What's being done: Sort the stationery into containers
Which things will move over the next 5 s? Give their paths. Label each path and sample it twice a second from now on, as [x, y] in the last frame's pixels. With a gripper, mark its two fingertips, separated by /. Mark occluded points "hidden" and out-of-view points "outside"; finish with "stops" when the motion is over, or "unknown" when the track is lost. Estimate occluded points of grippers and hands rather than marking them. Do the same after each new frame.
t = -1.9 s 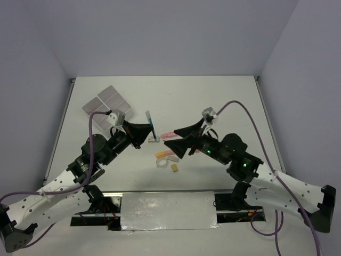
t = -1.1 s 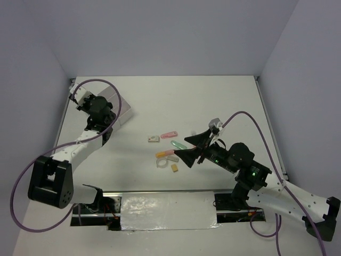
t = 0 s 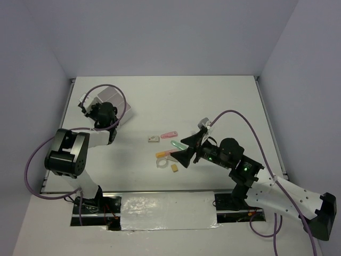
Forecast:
robot's left gripper: [86, 107]/[89, 104] [84, 104]/[95, 90] [137, 99]/[154, 98] [165, 124]/[175, 132] [167, 131]/[174, 138] [169, 130]/[172, 132] [140, 98]/[145, 98] [96, 106]/[100, 104] [91, 104]/[95, 101] [94, 106]/[97, 103] [94, 111]/[97, 108]
robot's right gripper: [171, 153]/[181, 140] [170, 152]/[180, 140] [181, 143]/[193, 132] [186, 152]/[196, 139] [185, 154]/[195, 141] [186, 154]/[196, 141] [185, 155]/[195, 142] [182, 156]/[192, 143] [180, 157]/[189, 144] stops

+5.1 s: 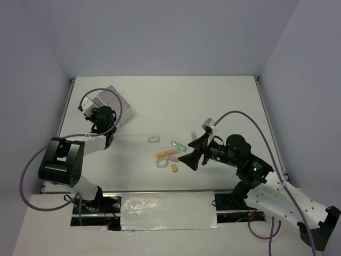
green highlighter: [178, 145] [178, 145] [178, 145] [178, 145] [178, 145] [180, 145] [183, 144] [180, 140] [179, 138] stops
robot's left gripper: [94, 111]/[97, 108] [93, 114]/[98, 109] [99, 102]/[112, 93] [148, 115]/[164, 110] [167, 141]/[179, 131] [174, 146]/[184, 138] [180, 144]/[183, 141] [179, 139]/[182, 137] [169, 105]/[169, 105] [175, 128]/[184, 128] [173, 134]/[183, 136]
robot's right gripper: [179, 157]/[188, 144] [179, 157]/[188, 144] [179, 157]/[188, 144] [195, 136]/[211, 130] [207, 136]/[224, 135] [208, 137]/[226, 137] [208, 139]/[226, 137] [208, 139]/[226, 137] [207, 139]/[225, 136] stops

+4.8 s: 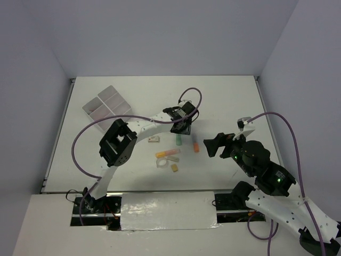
green highlighter: [178, 138] [178, 138] [176, 138] hidden hidden hidden hidden hidden hidden hidden [106, 113]
robot's left gripper: [178, 132]/[186, 133] [172, 135]/[181, 136] [176, 136]/[178, 136] [134, 100]/[137, 99] [95, 110]/[97, 107] [92, 104]/[94, 102] [93, 109]/[95, 106] [92, 113]/[95, 108] [90, 116]/[99, 105] [116, 107]/[133, 100] [146, 134]/[163, 136]
robot's right gripper: [205, 140]/[222, 137] [204, 140]/[222, 137] [204, 140]/[221, 137] [201, 142]/[218, 138] [199, 144]/[215, 138] [195, 145]/[211, 138] [192, 145]/[208, 138] [192, 145]/[207, 138] [191, 145]/[207, 138] [186, 145]/[202, 138] [188, 145]/[203, 138]

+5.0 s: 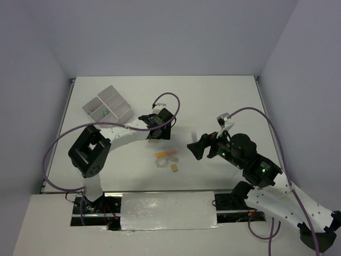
robot's left gripper: [147, 133]/[163, 135] [145, 134]/[161, 135] [149, 138]/[158, 138] [130, 131]/[139, 128] [98, 126]/[106, 120] [96, 123]/[104, 117] [100, 121]/[108, 115] [98, 125]/[110, 115] [107, 120]/[122, 111] [114, 140]/[131, 134] [114, 144]/[131, 139]
robot's right gripper: [188, 145]/[203, 138] [188, 145]/[203, 138] [188, 146]/[202, 138] [186, 147]/[201, 140] [186, 149]/[200, 141] [185, 150]/[199, 142] [184, 151]/[198, 142] [184, 151]/[198, 143] [182, 151]/[196, 143] [177, 154]/[191, 148] [171, 166]/[182, 160]

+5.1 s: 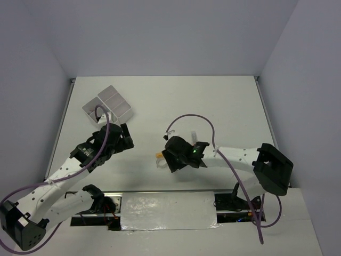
small yellow eraser: hidden hidden hidden [164, 150] hidden [158, 135] hidden hidden hidden hidden hidden
robot's left gripper: [114, 145]/[131, 140] [113, 144]/[130, 140] [141, 143]/[153, 142] [161, 145]/[168, 145] [167, 145]/[168, 145] [137, 109]/[138, 109] [105, 91]/[106, 90] [103, 88]/[104, 87] [102, 95]/[108, 92] [99, 97]/[108, 90] [101, 104]/[117, 95]
robot's right gripper: [170, 167]/[180, 161] [174, 169]/[178, 167] [162, 159]/[165, 157] [164, 152]/[167, 149] [166, 149]/[169, 147] [165, 151]/[180, 141] [173, 154]/[187, 144] [173, 156]/[188, 146] [172, 156]/[187, 145] [172, 157]/[186, 146] [165, 158]/[178, 148]

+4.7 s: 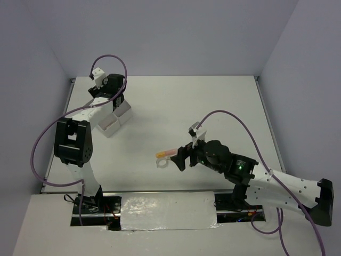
long grey eraser: [173, 158] [173, 158] [173, 158] hidden hidden [167, 140] [160, 126] [140, 103] hidden hidden hidden
robot's left gripper: [98, 99]/[110, 90] [109, 114]/[126, 106] [99, 124]/[117, 117] [106, 131]/[124, 126] [147, 136]/[158, 133] [163, 135]/[169, 133] [168, 135]/[169, 135] [129, 96]/[131, 95] [99, 85]/[100, 84] [100, 85]/[101, 84] [100, 92]/[106, 88]
robot's right gripper: [171, 157]/[185, 146] [171, 155]/[180, 148] [171, 161]/[177, 155] [172, 161]/[175, 158] [165, 148]/[168, 146] [166, 144]/[169, 142] [168, 142]/[171, 140] [172, 142]/[187, 134] [172, 147]/[186, 138] [170, 151]/[184, 141] [170, 152]/[184, 141]

